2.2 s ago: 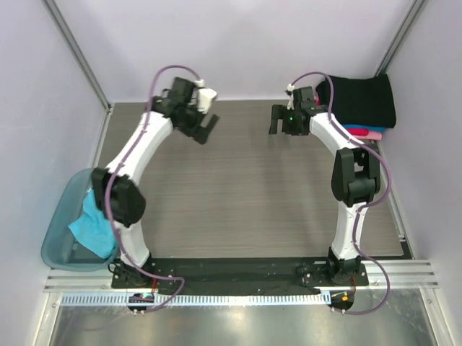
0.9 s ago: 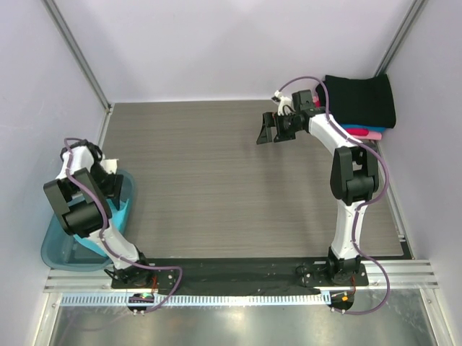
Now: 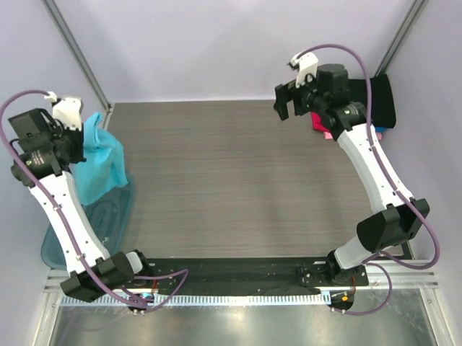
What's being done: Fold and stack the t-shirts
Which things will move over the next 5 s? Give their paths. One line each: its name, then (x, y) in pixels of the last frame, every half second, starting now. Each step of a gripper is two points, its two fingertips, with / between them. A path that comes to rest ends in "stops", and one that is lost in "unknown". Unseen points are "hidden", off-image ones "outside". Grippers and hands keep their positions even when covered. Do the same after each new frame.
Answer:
turquoise t-shirt: (98, 163) (176, 160) (226, 166) (219, 172) (208, 178) (206, 180) (211, 161) (231, 145) (256, 164) stops
robot's left gripper: (81, 147)/(81, 147) (161, 104)/(161, 104) (232, 151)/(232, 151) (193, 140)/(193, 140) (198, 164)/(199, 164) (196, 171)/(196, 171) (194, 166)/(195, 166) (192, 119)/(195, 121) (191, 158)/(203, 163) (204, 153)/(213, 155) (211, 156)/(220, 159)
robot's right gripper: (275, 106)/(299, 94) (295, 105)/(323, 93) (296, 149)/(321, 132) (283, 184)/(302, 171) (253, 164)/(265, 159) (237, 161)/(248, 159) (240, 152)/(240, 152) (273, 103)/(273, 103) (275, 190)/(281, 183) (284, 154)/(292, 149) (283, 136)/(291, 132)

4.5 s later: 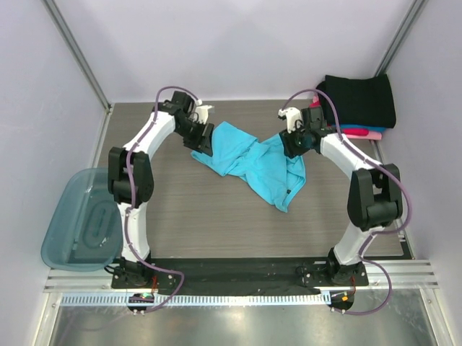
turquoise t-shirt: (256, 164) (256, 164) (256, 164) (256, 164) (256, 164) (257, 163) (262, 153) (269, 144) (271, 147) stops
robot's left gripper: (204, 153)/(213, 155) (212, 156)/(221, 159) (210, 159)/(219, 163) (210, 159)/(219, 163) (209, 159)/(219, 163) (210, 159)/(219, 164) (215, 136)/(226, 143) (233, 155)/(244, 164) (242, 157)/(242, 157) (235, 156)/(242, 162) (237, 161)/(243, 166)
robot's right gripper: (285, 154)/(293, 149) (283, 135)/(290, 132) (283, 135)/(289, 132) (283, 136)/(288, 134) (283, 140)/(286, 138) (284, 139)/(284, 139) (289, 94)/(289, 94) (286, 91)/(286, 91) (285, 92)/(285, 92) (285, 92)/(285, 92) (285, 96)/(285, 96)

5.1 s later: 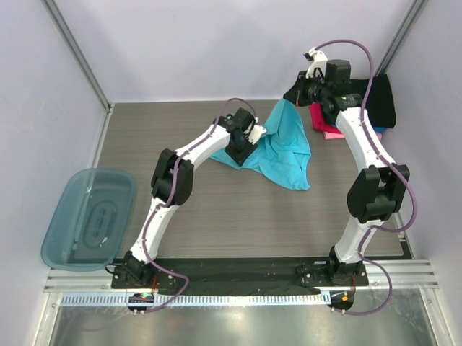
turquoise t-shirt: (271, 149) (266, 139) (251, 147) (241, 167) (240, 172) stops
robot's left gripper: (237, 161)/(242, 166) (230, 153)/(230, 153) (181, 145)/(181, 145) (188, 171)/(196, 180) (246, 186)/(249, 195) (257, 175)/(261, 185) (252, 178)/(256, 187) (249, 179)/(253, 188) (251, 164)/(252, 165) (252, 180)/(253, 183) (255, 184)/(257, 189)
robot's right gripper: (285, 96)/(285, 96) (291, 85)/(291, 85) (307, 79)/(307, 79) (303, 133)/(303, 133) (302, 107)/(302, 107) (302, 105)/(302, 105) (302, 105)/(302, 105) (302, 105)/(302, 105) (302, 105)/(302, 105) (302, 109)/(302, 109) (304, 109)/(304, 109)

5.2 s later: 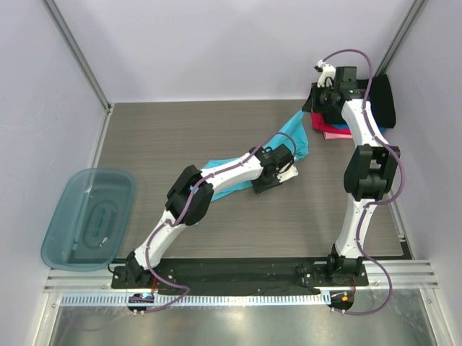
turquoise t-shirt: (242, 171) (242, 171) (242, 171) (242, 170) (253, 161) (265, 160) stops
robot's left gripper: (254, 185)/(257, 191) (253, 178)/(256, 183) (252, 178)/(254, 183) (249, 180)/(249, 180) (204, 125)/(204, 125) (242, 171)/(245, 179) (267, 173)/(271, 182) (278, 180)/(282, 189) (284, 176)/(288, 184) (279, 171)/(284, 178) (277, 175)/(281, 181)
robot's right gripper: (304, 109)/(304, 109) (304, 113)/(304, 113) (304, 114)/(304, 114) (304, 114)/(304, 114) (324, 91)/(324, 91) (323, 101)/(323, 101) (322, 103)/(322, 103) (321, 107)/(321, 107) (322, 112)/(322, 112) (322, 116)/(322, 116) (321, 118)/(321, 118)

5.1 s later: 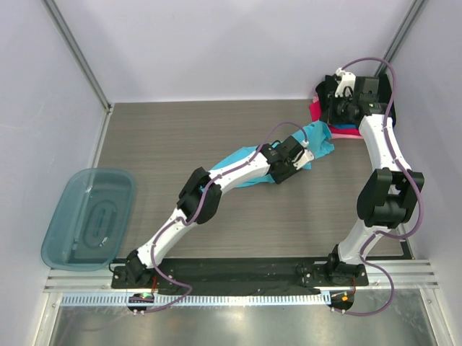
robot's left gripper: (278, 177)/(281, 182) (275, 182)/(279, 188) (275, 181)/(279, 188) (277, 179)/(281, 184) (271, 174)/(271, 174) (244, 138)/(246, 140) (265, 170)/(271, 180) (273, 169)/(278, 176) (276, 174)/(282, 183) (281, 173)/(281, 173) (261, 151)/(261, 151)
robot's right gripper: (321, 119)/(321, 119) (321, 120)/(321, 120) (320, 123)/(320, 123) (320, 123)/(320, 123) (320, 126)/(320, 126) (328, 105)/(328, 105) (326, 108)/(326, 108) (327, 114)/(327, 114) (329, 118)/(329, 118) (330, 120)/(330, 120) (343, 111)/(343, 111)

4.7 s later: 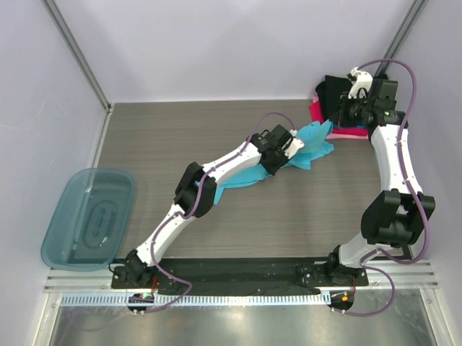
turquoise t-shirt: (265, 161) (269, 154) (287, 134) (272, 142) (251, 178) (245, 209) (248, 208) (245, 181) (244, 171) (244, 166) (245, 163)
robot's left gripper: (274, 172)/(274, 172) (243, 123)/(243, 123) (181, 92)/(181, 92) (98, 85)/(98, 85) (43, 112)/(44, 112) (144, 120)/(144, 120) (180, 141)/(180, 141) (181, 114)/(181, 114) (178, 112)/(178, 112) (175, 108)/(175, 108) (177, 102)/(177, 102)
robot's right gripper: (332, 119)/(332, 119) (349, 101)/(349, 101) (386, 46)/(386, 46) (419, 56)/(419, 56) (454, 108)/(454, 108) (380, 82)/(380, 82) (300, 128)/(300, 128) (293, 100)/(293, 100) (294, 97)/(294, 97) (294, 90)/(294, 90) (302, 83)/(302, 83)

